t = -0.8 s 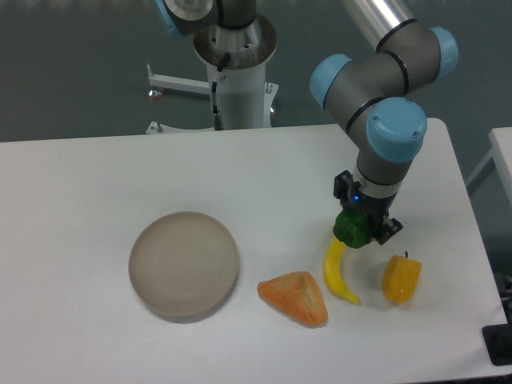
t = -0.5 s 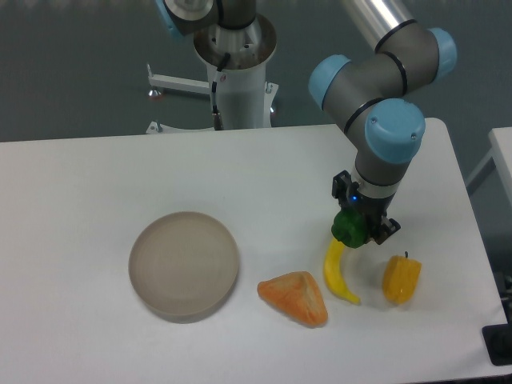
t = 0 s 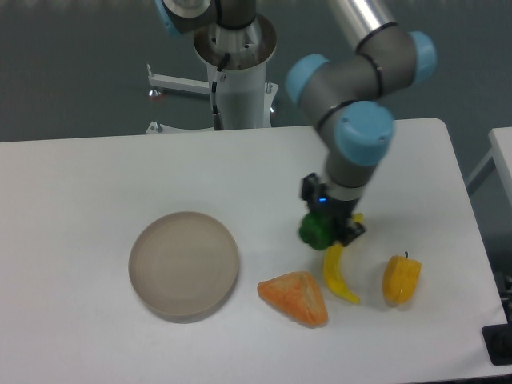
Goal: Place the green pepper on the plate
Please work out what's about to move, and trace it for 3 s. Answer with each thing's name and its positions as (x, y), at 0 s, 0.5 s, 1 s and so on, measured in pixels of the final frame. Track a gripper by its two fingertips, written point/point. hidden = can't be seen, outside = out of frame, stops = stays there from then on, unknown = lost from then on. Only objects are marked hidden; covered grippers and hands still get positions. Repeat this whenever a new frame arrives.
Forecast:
green bell pepper: (321, 229) (238, 248) (181, 266) stops
gripper: (332, 232)/(328, 228) (239, 245)/(235, 242) (187, 271)/(179, 263) (190, 275)/(161, 246) (286, 266)/(252, 237) (356, 250)/(322, 218) (360, 241)/(329, 209)

